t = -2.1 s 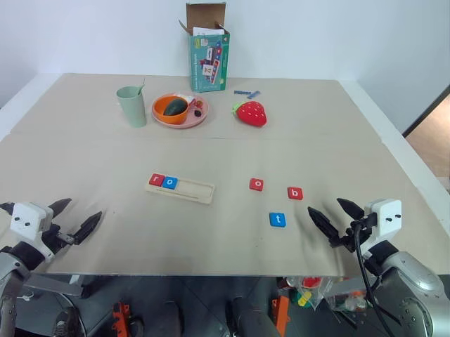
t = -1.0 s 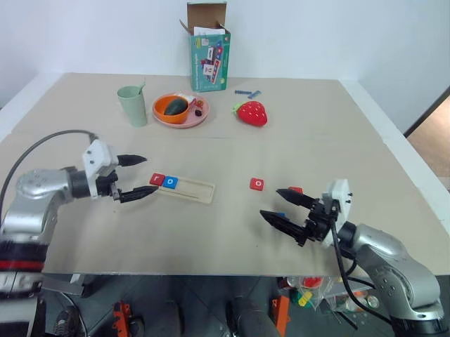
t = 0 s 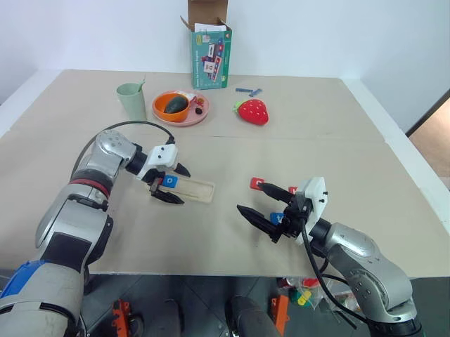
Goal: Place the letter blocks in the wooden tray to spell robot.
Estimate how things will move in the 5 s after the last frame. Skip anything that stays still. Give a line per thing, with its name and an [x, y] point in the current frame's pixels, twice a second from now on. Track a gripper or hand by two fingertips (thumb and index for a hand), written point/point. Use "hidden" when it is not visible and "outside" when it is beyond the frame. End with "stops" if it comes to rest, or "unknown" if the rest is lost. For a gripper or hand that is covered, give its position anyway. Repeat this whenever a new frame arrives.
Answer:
wooden tray: [181, 188] [181, 188] [181, 188] [187, 189] [194, 190] [202, 191] [210, 198] stops
blue letter o block: [170, 181] [170, 181] [170, 181] hidden hidden hidden hidden [197, 194] stops
left gripper: [191, 176]/[184, 203] [191, 182]/[185, 205] [191, 187]/[187, 206] [197, 191]/[195, 202] [205, 192]/[204, 202] [213, 193]/[213, 201] [222, 201]/[223, 209] [219, 191]/[219, 220] [212, 172]/[221, 204] [205, 172]/[222, 202] [205, 177]/[225, 206]
right gripper: [257, 184]/[236, 205] [259, 186]/[238, 207] [261, 187]/[239, 208] [258, 186]/[237, 207] [255, 186]/[235, 207] [252, 185]/[233, 206] [250, 185]/[231, 206] [258, 185]/[238, 206] [297, 161]/[271, 175] [299, 171]/[276, 179] [299, 180]/[278, 185]

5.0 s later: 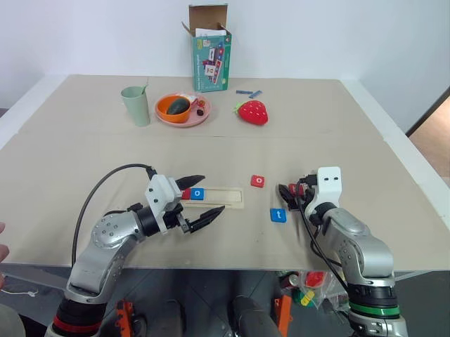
red letter b block: [297, 189] [290, 191] [276, 193] [271, 194] [267, 194] [269, 194] [268, 193] [267, 191] [261, 186] [254, 181] [237, 185]
left gripper: [205, 177]/[225, 206] [209, 189]/[224, 221] [210, 194]/[223, 227] [211, 195]/[224, 228] [210, 195]/[224, 228] [202, 195]/[217, 226] [200, 195]/[215, 227] [199, 196]/[214, 229] [197, 195]/[213, 227] [193, 193]/[209, 223] [182, 191]/[200, 218]
right gripper: [299, 180]/[278, 185] [289, 184]/[277, 187] [276, 185]/[265, 190] [273, 181]/[258, 191] [277, 175]/[267, 197] [267, 178]/[262, 203] [266, 183]/[263, 203] [268, 185]/[264, 199] [263, 180]/[260, 194] [255, 175]/[253, 189] [237, 178]/[235, 193]
human hand on the left: [6, 251]/[3, 226] outside outside outside [8, 240]/[20, 218] [32, 216]/[49, 197] [35, 215]/[52, 193] [34, 212]/[51, 190] [14, 206]/[25, 185] [1, 202]/[6, 183] outside

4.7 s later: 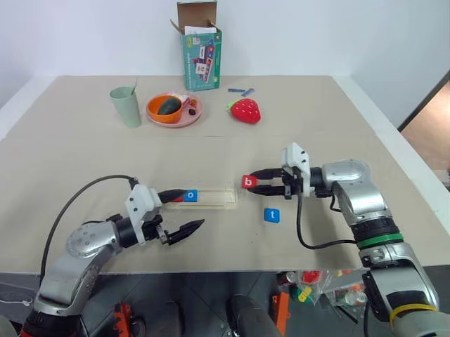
red letter b block: [249, 182] [229, 188] [209, 194] [204, 195] stops
red letter o block: hidden hidden hidden hidden [254, 182] [250, 180] [250, 180] [240, 176] [230, 186] [219, 196] [218, 193]
left gripper: [188, 191]/[205, 220] [178, 192]/[197, 218] [169, 192]/[190, 215] [168, 193]/[190, 216] [178, 197]/[197, 225] [197, 202]/[210, 237] [195, 200]/[210, 232] [189, 192]/[207, 220] [185, 192]/[205, 220] [181, 192]/[202, 219] [181, 192]/[202, 220]
right gripper: [250, 175]/[247, 190] [229, 181]/[227, 195] [209, 186]/[207, 200] [204, 183]/[201, 205] [230, 156]/[221, 180] [258, 166]/[247, 187] [249, 173]/[243, 185] [238, 171]/[235, 183] [228, 180]/[225, 192] [217, 189]/[214, 202] [217, 184]/[214, 201]
human hand on the left: outside outside outside outside outside [2, 209]/[12, 188] [12, 206]/[25, 186] outside outside outside outside

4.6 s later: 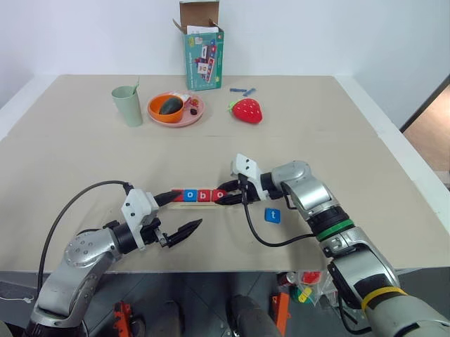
red letter r block: [177, 195] [178, 198] [179, 201] stops
red letter o block: [219, 196] [218, 193] [217, 190] [216, 187] stops
left gripper: [181, 192]/[202, 219] [181, 193]/[202, 220] [181, 194]/[202, 221] [181, 194]/[202, 221] [183, 194]/[203, 221] [182, 194]/[202, 222] [182, 196]/[202, 223] [183, 199]/[202, 226] [188, 204]/[205, 234] [199, 209]/[212, 245] [199, 213]/[211, 249]
right gripper: [217, 188]/[214, 202] [217, 183]/[213, 201] [216, 177]/[212, 199] [219, 173]/[214, 198] [222, 183]/[219, 197] [222, 188]/[220, 194] [219, 189]/[218, 193] [221, 188]/[219, 195] [239, 181]/[234, 202] [267, 201]/[262, 227] [271, 203]/[267, 220]

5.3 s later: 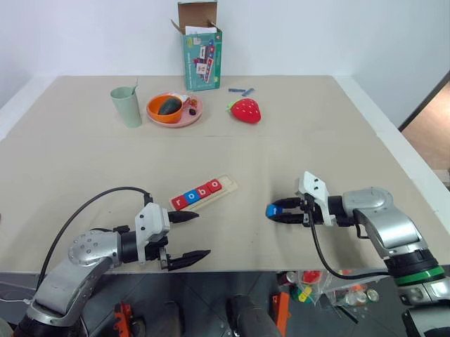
red letter r block: [179, 203] [181, 203] [181, 203] [180, 203] [181, 203] [181, 203] [181, 203] [180, 202] [178, 194] [178, 185] [178, 185]
blue letter o block: [191, 197] [193, 197] [193, 197] [191, 197] [192, 197] [193, 197] [192, 197] [191, 196] [191, 191] [191, 185] [191, 185]
blue letter t block: [274, 211] [252, 194] [247, 190] [259, 201] stops
left gripper: [200, 215]/[211, 251] [195, 211]/[208, 244] [193, 205]/[208, 235] [192, 200]/[209, 228] [189, 199]/[207, 228] [188, 200]/[206, 230] [188, 201]/[206, 229] [187, 200]/[206, 228] [187, 201]/[205, 229] [188, 201]/[206, 230] [191, 201]/[207, 231]
right gripper: [271, 204]/[268, 218] [249, 186]/[247, 200] [244, 183]/[242, 197] [258, 190]/[255, 208] [247, 181]/[245, 208] [226, 178]/[227, 206] [224, 180]/[226, 203] [224, 185]/[225, 199] [225, 187]/[226, 197] [227, 194]/[228, 204] [240, 197]/[239, 212]

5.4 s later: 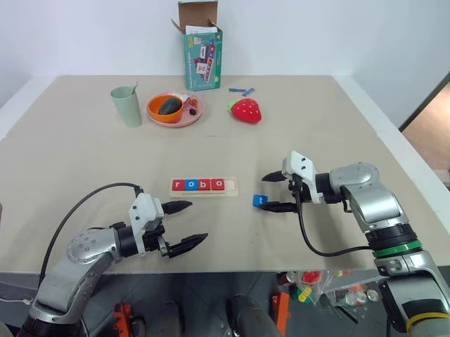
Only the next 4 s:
blue letter t block: [260, 201] [259, 201] [250, 195] [232, 188] [233, 186] [230, 185] stops
left gripper: [193, 203]/[208, 234] [195, 201]/[210, 232] [190, 198]/[207, 227] [185, 193]/[204, 221] [183, 196]/[202, 222] stops
right gripper: [261, 180]/[257, 206] [260, 189]/[256, 207] [250, 188]/[247, 201] [230, 182]/[229, 195] [232, 180]/[230, 193] [229, 179]/[227, 191] [227, 178]/[225, 190] [227, 169]/[224, 187] [226, 163]/[223, 185]

